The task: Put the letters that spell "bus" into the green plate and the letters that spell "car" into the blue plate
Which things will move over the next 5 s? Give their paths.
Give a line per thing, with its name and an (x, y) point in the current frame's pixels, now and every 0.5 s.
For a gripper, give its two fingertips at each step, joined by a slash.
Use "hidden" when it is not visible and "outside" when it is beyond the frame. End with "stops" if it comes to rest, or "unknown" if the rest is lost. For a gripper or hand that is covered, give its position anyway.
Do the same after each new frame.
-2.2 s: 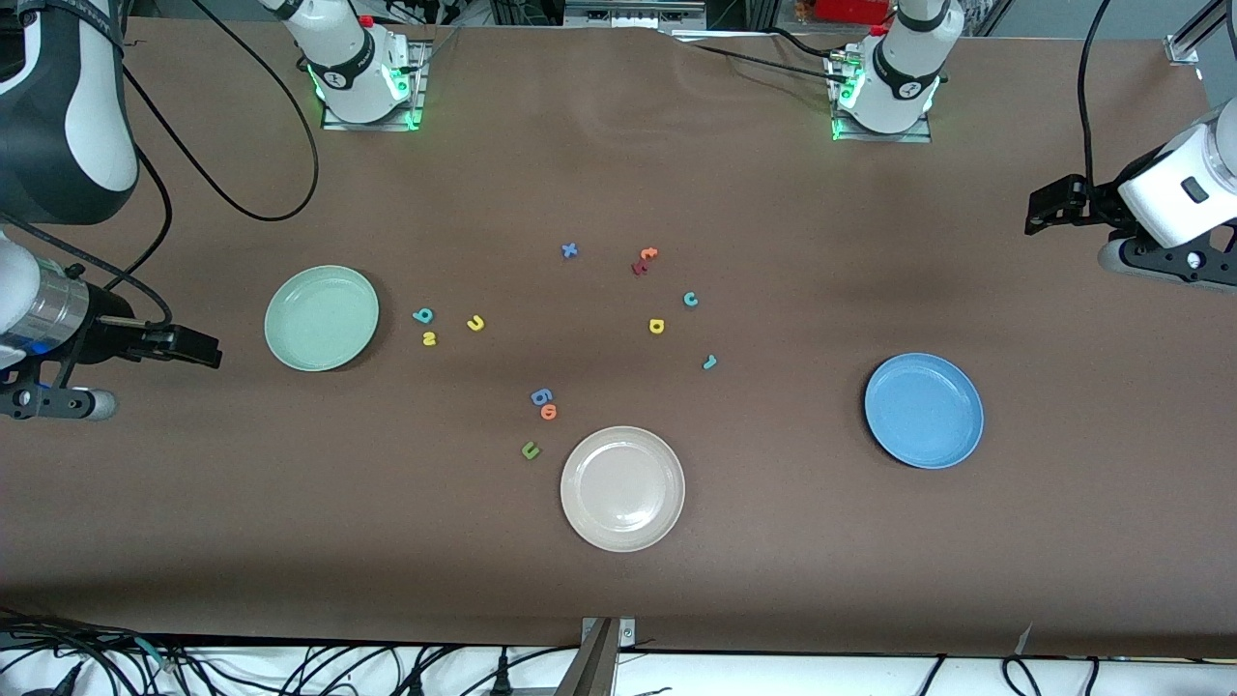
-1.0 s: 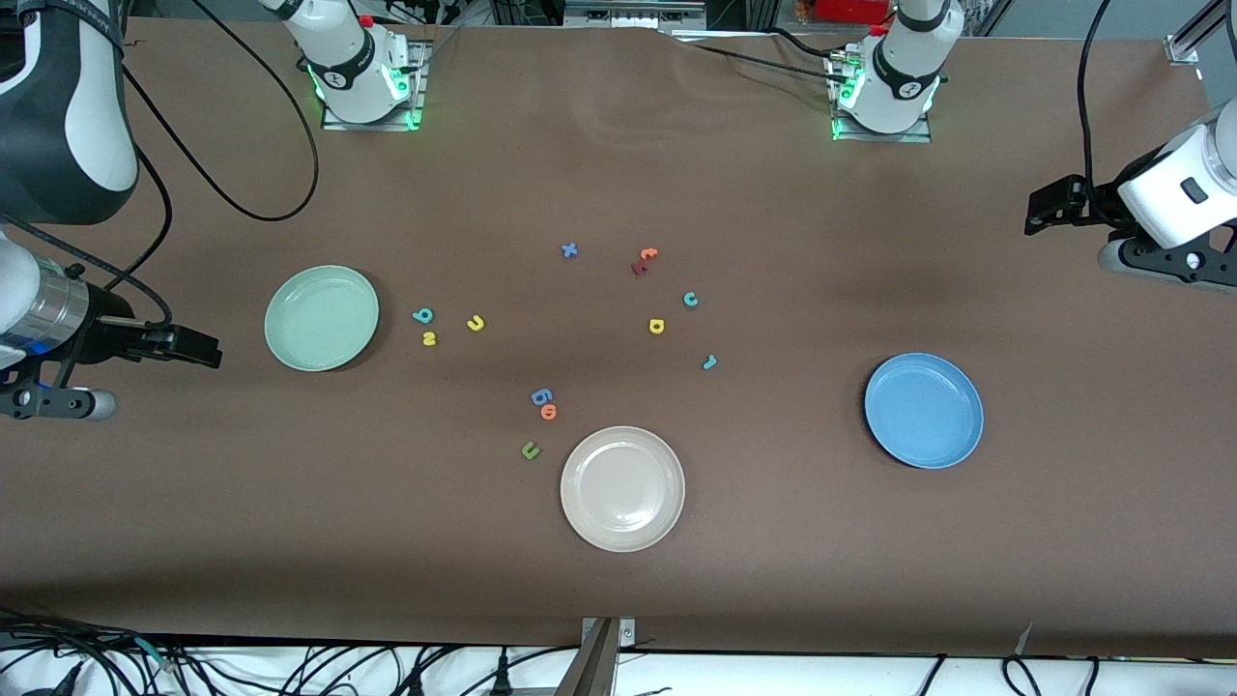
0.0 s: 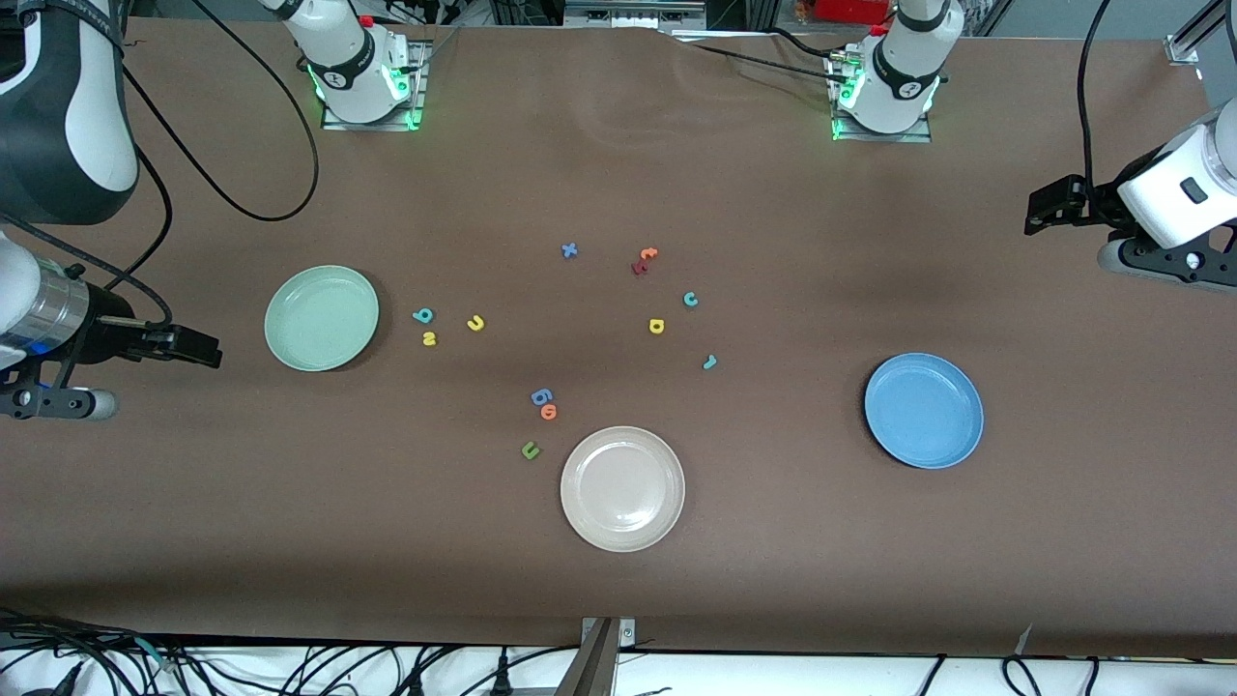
robot's left gripper: (1029, 227)/(1105, 242) (1029, 227)/(1105, 242) (1028, 229)/(1104, 243) (1015, 249)/(1087, 261) (954, 289)/(1018, 300) (798, 325)/(856, 323) (689, 310)/(741, 302) (667, 287)/(713, 281) (669, 288)/(713, 282) (670, 291)/(708, 285) (672, 297)/(707, 292)
robot's right gripper: (146, 355)/(216, 361) (146, 355)/(217, 361) (213, 364)/(282, 365) (344, 351)/(406, 364) (427, 333)/(476, 359) (456, 316)/(493, 347) (459, 306)/(490, 334) (462, 305)/(490, 330) (463, 307)/(490, 331) (465, 312)/(488, 333) (472, 320)/(482, 329)

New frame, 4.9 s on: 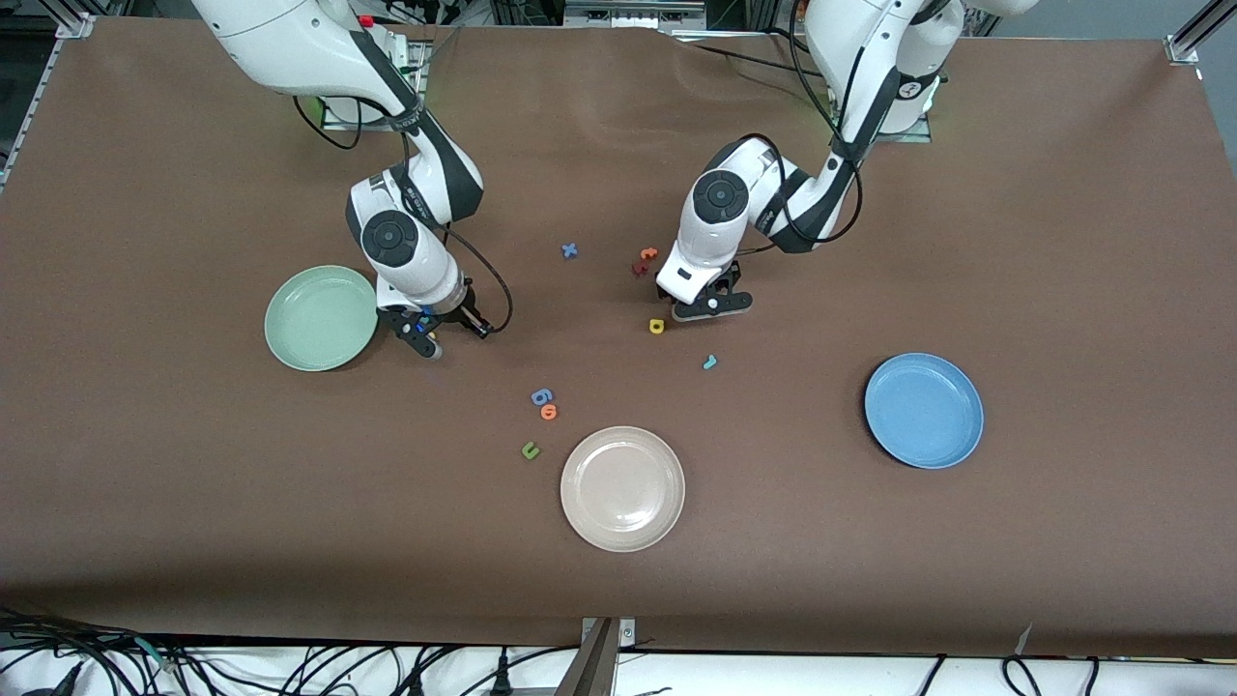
robot's left gripper: (672, 297)/(707, 291) (674, 300)/(699, 296) (679, 300)/(694, 298) (681, 300)/(693, 298) (729, 308)/(742, 307) (822, 346)/(836, 348) (916, 366)/(930, 370) (912, 362)/(942, 374) (866, 361)/(918, 379) (728, 362)/(780, 367) (688, 356)/(736, 360)
robot's right gripper: (473, 320)/(482, 329) (435, 316)/(446, 325) (318, 320)/(331, 327) (286, 314)/(299, 319) (290, 311)/(303, 315) (278, 311)/(314, 321) (335, 308)/(382, 324) (392, 307)/(435, 330) (406, 303)/(447, 324) (408, 307)/(450, 321) (417, 311)/(443, 319)

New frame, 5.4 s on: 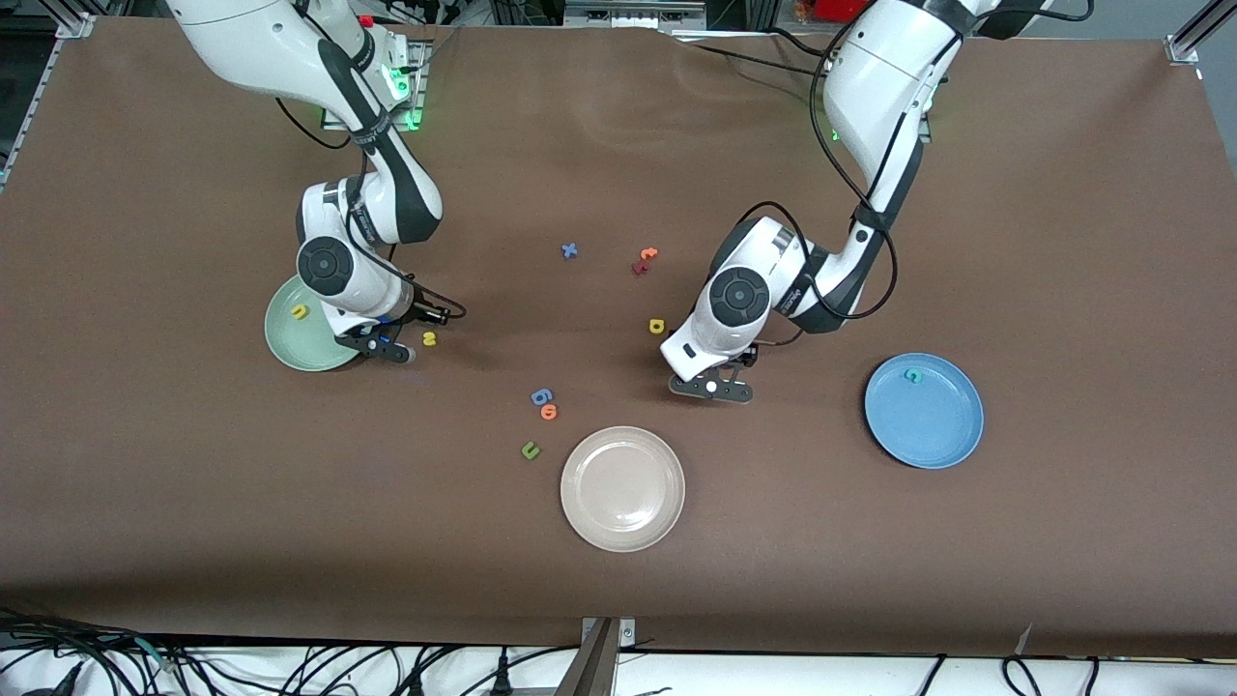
yellow letter s: (429, 338) (429, 338) (429, 338) (429, 338) (429, 338) (429, 338) (429, 338) hidden hidden hidden (379, 321)
robot's left gripper: (680, 353)/(726, 360) (687, 355)/(725, 361) (689, 355)/(721, 360) (693, 356)/(716, 360) (696, 356)/(713, 359) (698, 357)/(711, 359) (700, 357)/(709, 359) (700, 357)/(709, 359) (722, 362)/(731, 363) (806, 372)/(816, 374) (884, 374)/(894, 378)
robot's right gripper: (422, 313)/(439, 318) (386, 304)/(404, 311) (315, 304)/(333, 311) (316, 304)/(333, 310) (296, 316)/(343, 330) (366, 335)/(413, 349) (403, 338)/(448, 349) (413, 338)/(447, 347) (418, 339)/(445, 346) (427, 342)/(438, 344) (373, 326)/(385, 330)

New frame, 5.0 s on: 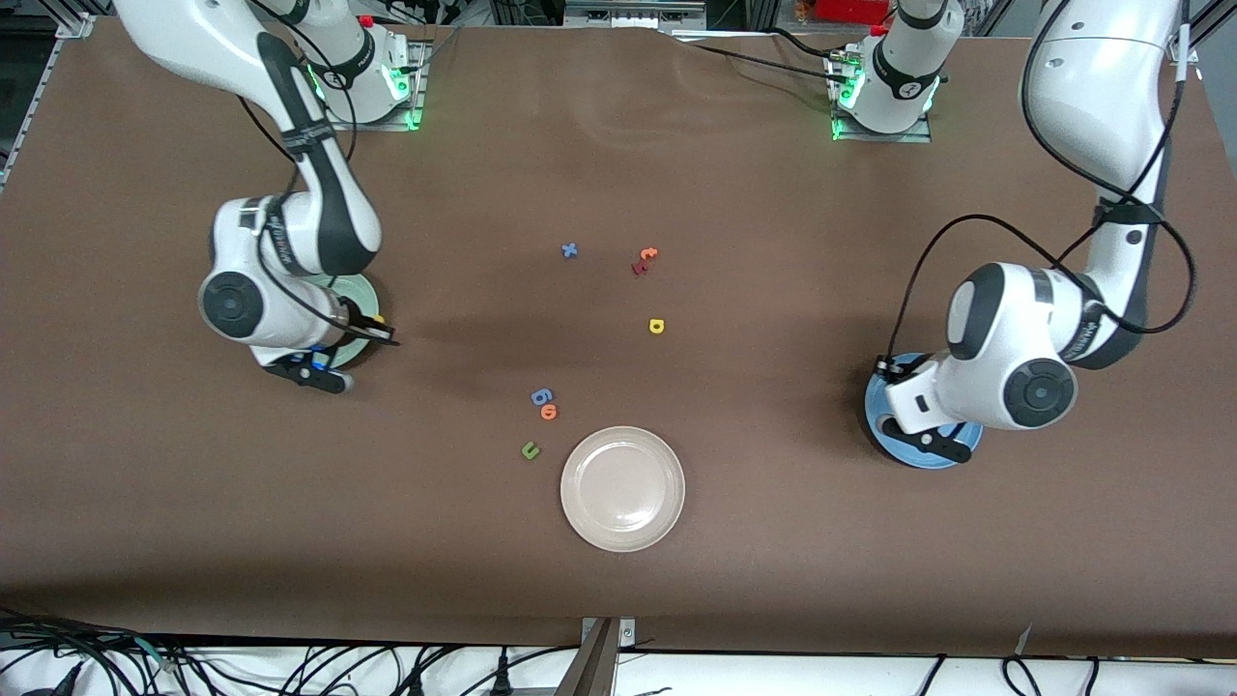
yellow letter s: (379, 321) (346, 295) stops
robot's left gripper: (885, 374)/(895, 378) (926, 376)/(936, 381) (922, 370)/(959, 388) (811, 367)/(860, 383) (700, 351)/(750, 356) (646, 325)/(695, 326) (636, 318)/(680, 317) (637, 315)/(675, 315) stops
robot's right gripper: (372, 326)/(384, 329) (337, 289)/(348, 292) (338, 291)/(350, 294) (297, 289)/(336, 300) (222, 300)/(278, 317) (176, 302)/(239, 316) (150, 310)/(214, 321) (132, 309)/(199, 316) stops

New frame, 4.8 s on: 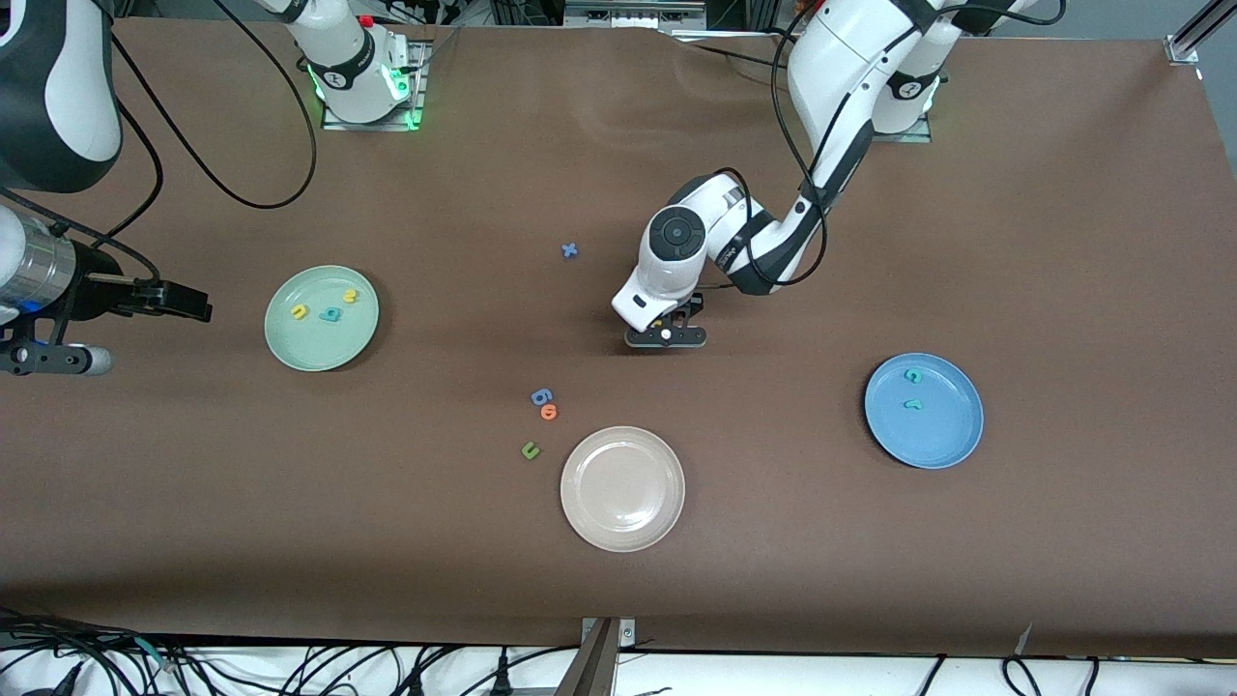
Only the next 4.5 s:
robot's left gripper: (643, 316)/(667, 316) (643, 318)/(665, 318) (644, 320)/(662, 319) (646, 320)/(660, 320) (647, 322)/(661, 322) (694, 348)/(709, 348) (793, 376)/(809, 379) (884, 387)/(900, 394) (917, 389)/(931, 398) (906, 380)/(950, 410)

